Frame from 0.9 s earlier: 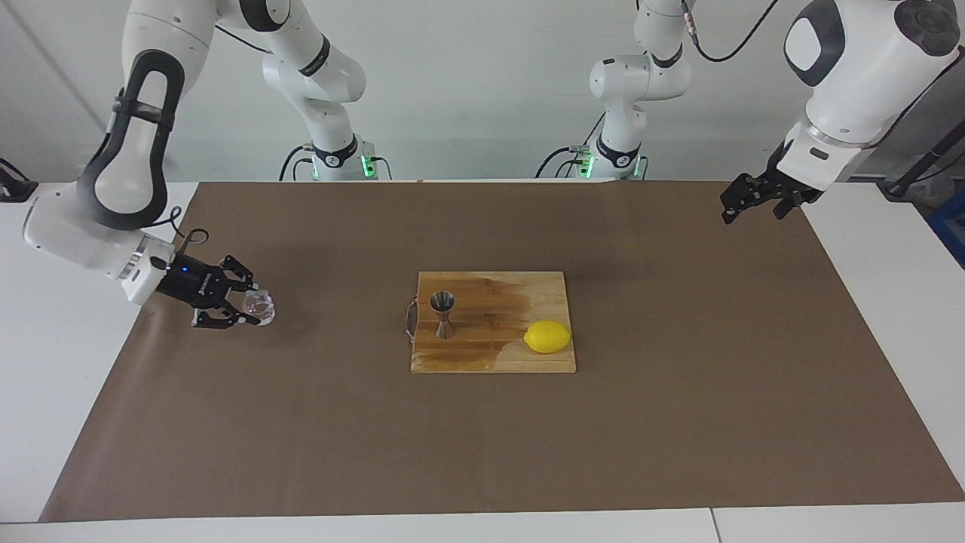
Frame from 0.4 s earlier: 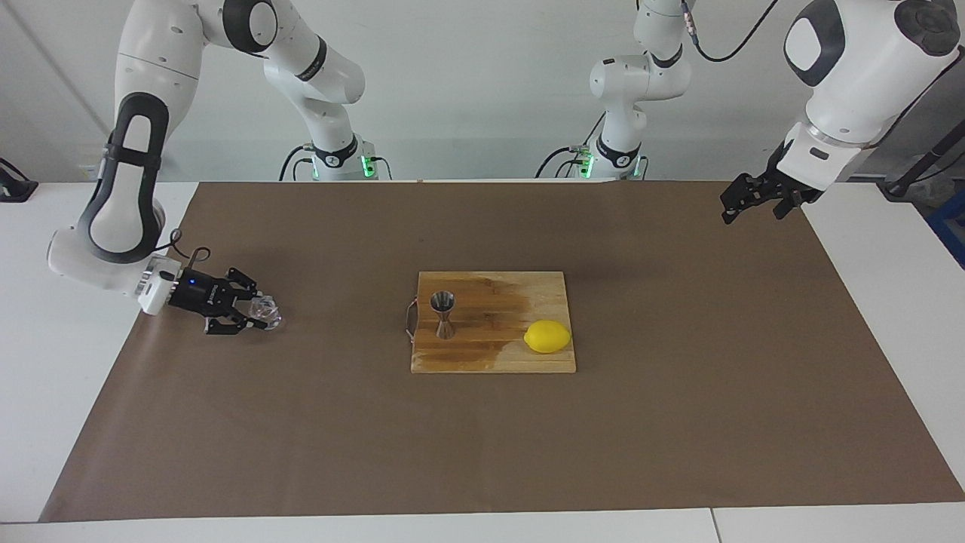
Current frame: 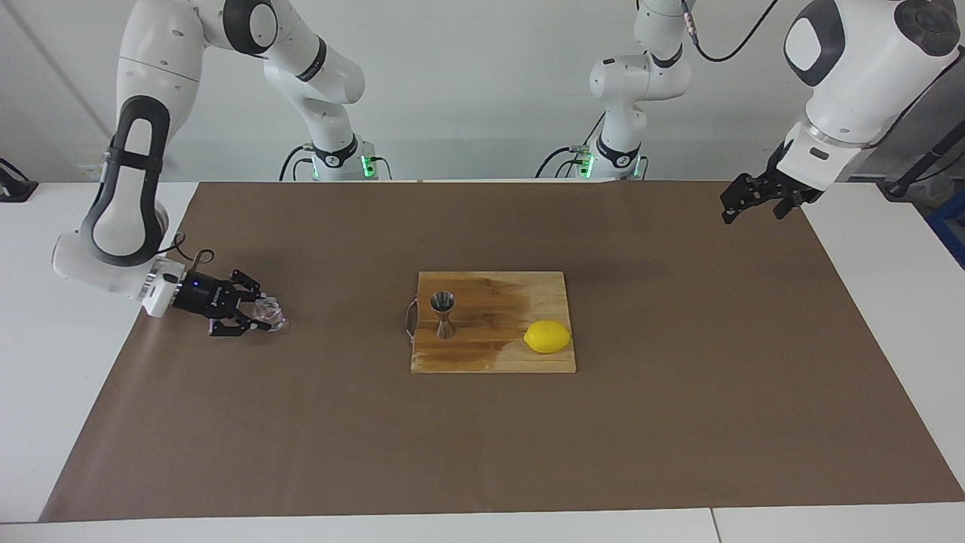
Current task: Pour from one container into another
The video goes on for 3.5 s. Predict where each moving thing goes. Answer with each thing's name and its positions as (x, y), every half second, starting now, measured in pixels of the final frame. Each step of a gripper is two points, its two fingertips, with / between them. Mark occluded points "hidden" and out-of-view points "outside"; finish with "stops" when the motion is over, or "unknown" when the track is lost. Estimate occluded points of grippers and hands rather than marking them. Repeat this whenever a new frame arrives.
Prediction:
robot's right gripper: (271, 327)/(277, 308) (270, 330)/(276, 311) (269, 339)/(278, 312) (261, 327)/(284, 284) (242, 279)/(284, 252) (203, 250)/(255, 248) (174, 190)/(228, 194) (178, 179)/(230, 184)

